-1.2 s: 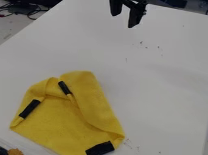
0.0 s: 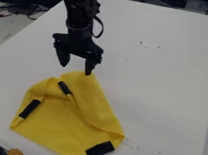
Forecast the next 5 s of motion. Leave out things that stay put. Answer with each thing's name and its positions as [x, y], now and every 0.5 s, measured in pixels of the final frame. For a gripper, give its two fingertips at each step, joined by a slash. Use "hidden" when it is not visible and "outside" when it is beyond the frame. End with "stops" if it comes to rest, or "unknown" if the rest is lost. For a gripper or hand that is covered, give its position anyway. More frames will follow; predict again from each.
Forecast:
yellow cloth with black tape: [70, 114] [70, 114] [70, 114] [71, 113] [72, 113] [78, 107] [85, 101] [91, 96] [99, 95] [104, 94] [107, 93]
black robot gripper: [63, 67]/[87, 75] [54, 77]/[77, 84] [44, 86]/[67, 93] [54, 82]/[75, 88] [63, 85]/[75, 88] [75, 74]/[84, 77] [87, 62]/[93, 65] [98, 51]/[103, 53] [116, 55]/[121, 57] [128, 57]/[135, 60] [129, 54]/[145, 61]

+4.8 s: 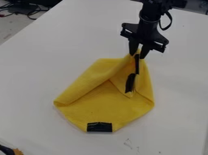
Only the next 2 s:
black robot gripper: [132, 55]/[141, 59] [125, 54]/[147, 63] [118, 57]/[143, 66] [114, 58]/[141, 67] [113, 59]/[139, 67]

